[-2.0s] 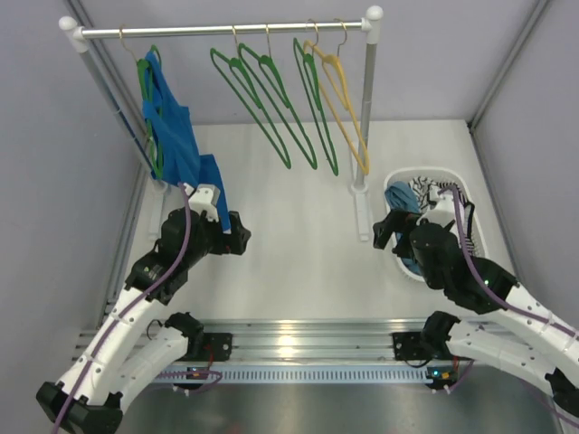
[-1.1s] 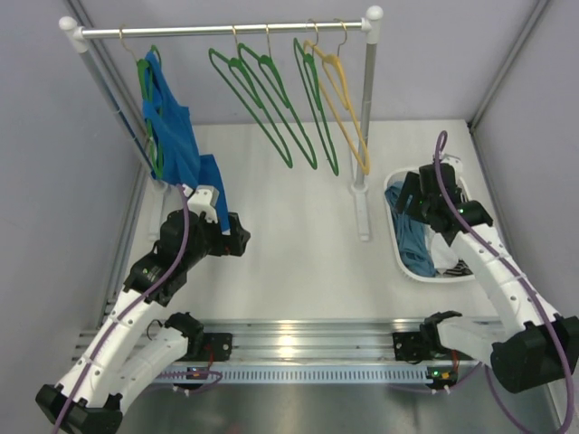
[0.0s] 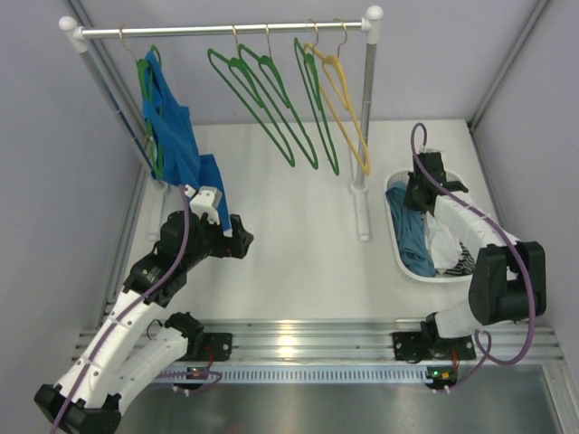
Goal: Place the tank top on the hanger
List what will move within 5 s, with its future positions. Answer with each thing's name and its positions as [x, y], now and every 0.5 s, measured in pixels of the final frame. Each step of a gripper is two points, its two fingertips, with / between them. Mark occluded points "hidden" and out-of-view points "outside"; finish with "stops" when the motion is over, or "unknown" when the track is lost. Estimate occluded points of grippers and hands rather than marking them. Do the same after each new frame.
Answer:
teal tank top: [410, 230] [413, 221] [389, 189] [357, 247] [348, 258] [346, 257] [345, 256] [345, 256] [344, 253] [331, 243] [316, 213]
robot's left gripper: [221, 231]/[251, 236] [222, 231]/[252, 236] [222, 231]/[252, 237] [222, 231]/[251, 237] [241, 239]/[267, 245] [291, 280]/[314, 287] [308, 292]/[329, 299] [327, 298]/[338, 301] [327, 291]/[327, 291] [281, 232]/[281, 232] [242, 178]/[242, 178]
robot's right gripper: [411, 205]/[412, 205] [422, 173]/[423, 173] [411, 144]/[412, 144] [371, 182]/[372, 182] [342, 216]/[355, 216] [373, 254]/[382, 255] [362, 279]/[372, 280] [360, 281]/[371, 282] [367, 273]/[368, 274] [384, 200]/[386, 200] [388, 148]/[390, 148]

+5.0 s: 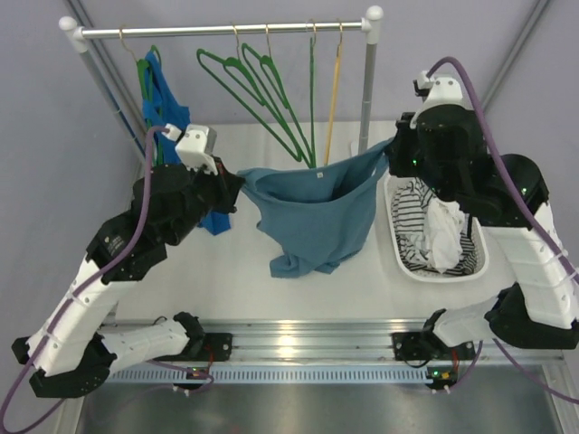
teal tank top: [316, 212] [314, 240] [313, 259] stops
green hanger: [248, 99] [251, 100] [248, 99] [250, 99] [248, 99] [250, 99] [250, 99] [245, 99] [238, 102] [232, 100] [229, 99]
robot's left gripper: [242, 178]/[242, 178] [255, 229]/[255, 229] [269, 277]/[269, 277] [259, 271]/[270, 272] [251, 220]/[269, 221] [223, 118]/[257, 110] [247, 86]/[277, 78] [250, 93]/[263, 90] [231, 99]/[242, 97] [224, 108]/[233, 107] [229, 111]/[230, 111]
robot's right gripper: [388, 148]/[390, 148] [369, 210]/[370, 210] [347, 274]/[348, 274] [333, 271]/[344, 270] [337, 265]/[350, 264] [346, 265]/[359, 264] [351, 263]/[366, 259] [358, 269]/[372, 265] stops

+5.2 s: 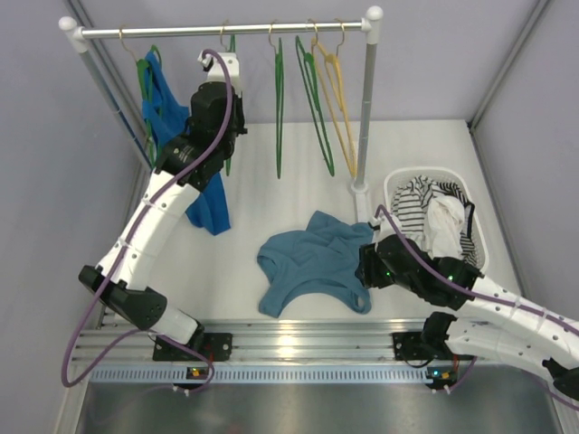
green hanger: [228, 99] [223, 88] [225, 112] [238, 173] [261, 240] [274, 261] [284, 278] [285, 284] [284, 288] [285, 294] [289, 297]
robot's left gripper: [228, 110]/[229, 110] [222, 102]/[223, 102] [215, 120]/[216, 120] [224, 200]/[225, 200] [245, 251]/[246, 252] [260, 274]/[261, 274] [263, 283]/[264, 284] [265, 289]/[265, 289] [263, 292]/[264, 293] [265, 299]/[265, 300] [269, 301]/[270, 301]
robot's right gripper: [356, 272]/[371, 268] [356, 273]/[370, 268] [356, 273]/[370, 268] [358, 284]/[372, 281] [363, 301]/[372, 301] [365, 294]/[367, 294] [361, 285]/[368, 285] [366, 294]/[372, 294] [363, 302]/[369, 303] [366, 297]/[367, 297] [366, 296]/[369, 296]

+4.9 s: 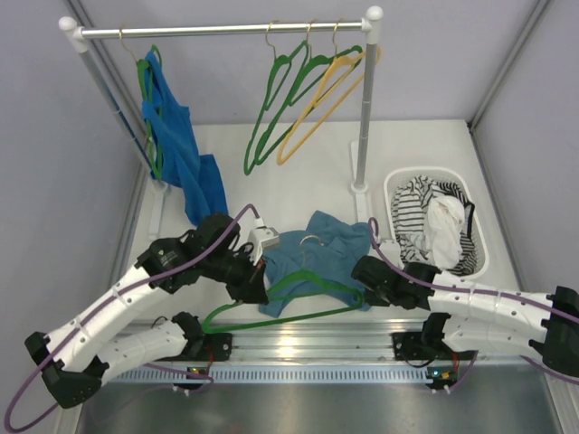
green hanger: [288, 297] [291, 296] [293, 295] [293, 293] [293, 293] [294, 292] [296, 284] [299, 277] [306, 270] [316, 264] [327, 259]
robot's left gripper: [268, 301]/[268, 302] [273, 297]/[273, 298] [272, 296]/[272, 296] [272, 294]/[273, 295] [272, 294]/[273, 295] [273, 294]/[273, 294] [275, 288]/[275, 289] [277, 286]/[277, 286] [287, 279]/[288, 279] [298, 273]/[298, 273] [309, 268]/[309, 269]
robot's right gripper: [366, 296]/[369, 296] [364, 296]/[369, 297] [366, 299]/[367, 299] [369, 301]/[374, 301] [366, 302]/[373, 302] [369, 296]/[370, 296] [360, 278]/[361, 278] [361, 262]/[362, 262] [357, 254]/[358, 254] [353, 246]/[354, 246] [353, 242]/[354, 242]

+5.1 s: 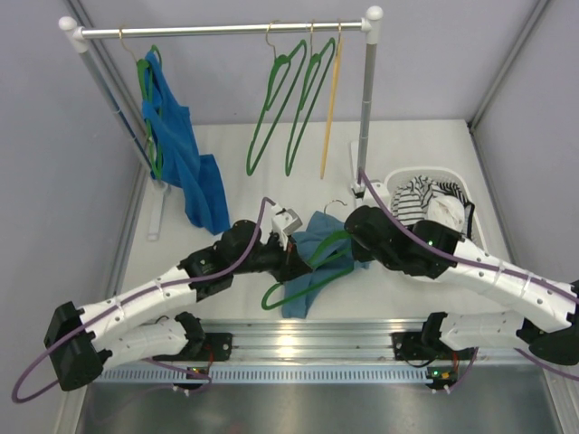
green hanger: [330, 259] [335, 258] [339, 259] [342, 261] [343, 262] [343, 263] [345, 267] [349, 269] [351, 270] [352, 268] [357, 262]
robot's left gripper: [312, 268]/[312, 268] [318, 268]/[318, 268] [321, 268]/[322, 268] [324, 273]/[325, 273] [325, 273]/[325, 273] [314, 260]/[324, 268] [291, 260]/[303, 263] [284, 304]/[296, 308] [290, 310]/[303, 314] [297, 313]/[299, 313] [290, 290]/[290, 290]
robot's right gripper: [353, 242]/[354, 242] [347, 240]/[366, 235] [329, 233]/[349, 226] [334, 224]/[341, 222] [337, 230]/[345, 227] [342, 230]/[344, 230] [343, 234]/[345, 234] [344, 235]/[345, 234] [344, 235]/[346, 234] [347, 233]/[348, 232] [358, 226]/[360, 225]

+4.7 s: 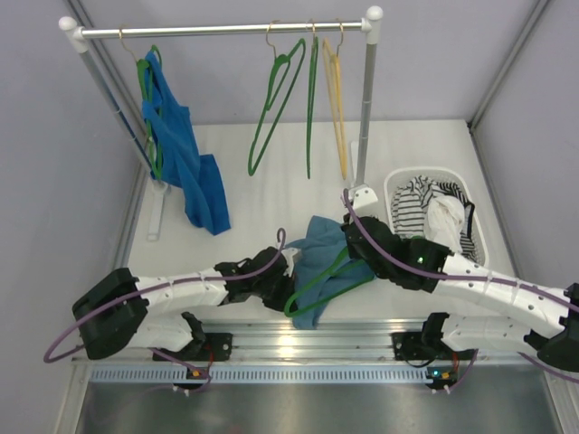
teal tank top: [326, 267] [324, 264] [324, 260] [324, 256] stops
green hanger: [352, 267] [361, 259] [364, 255] [361, 251] [350, 245] [345, 239] [345, 239] [345, 243] [343, 246] stops
robot's left gripper: [297, 311]/[297, 311] [285, 283]/[285, 283] [277, 279]/[277, 279] [283, 254]/[283, 254] [291, 236]/[291, 236] [292, 227]/[292, 227] [275, 233]/[276, 234] [261, 244]/[271, 247] [275, 244]/[284, 249] [281, 249]/[289, 255] [286, 251]/[287, 252]
robot's right gripper: [349, 231]/[350, 230] [363, 224]/[364, 223] [367, 220]/[368, 219] [366, 219]/[368, 219] [356, 210]/[358, 210] [353, 201]/[354, 201] [352, 208]/[354, 208] [351, 211]/[352, 211] [348, 214]/[349, 214] stops

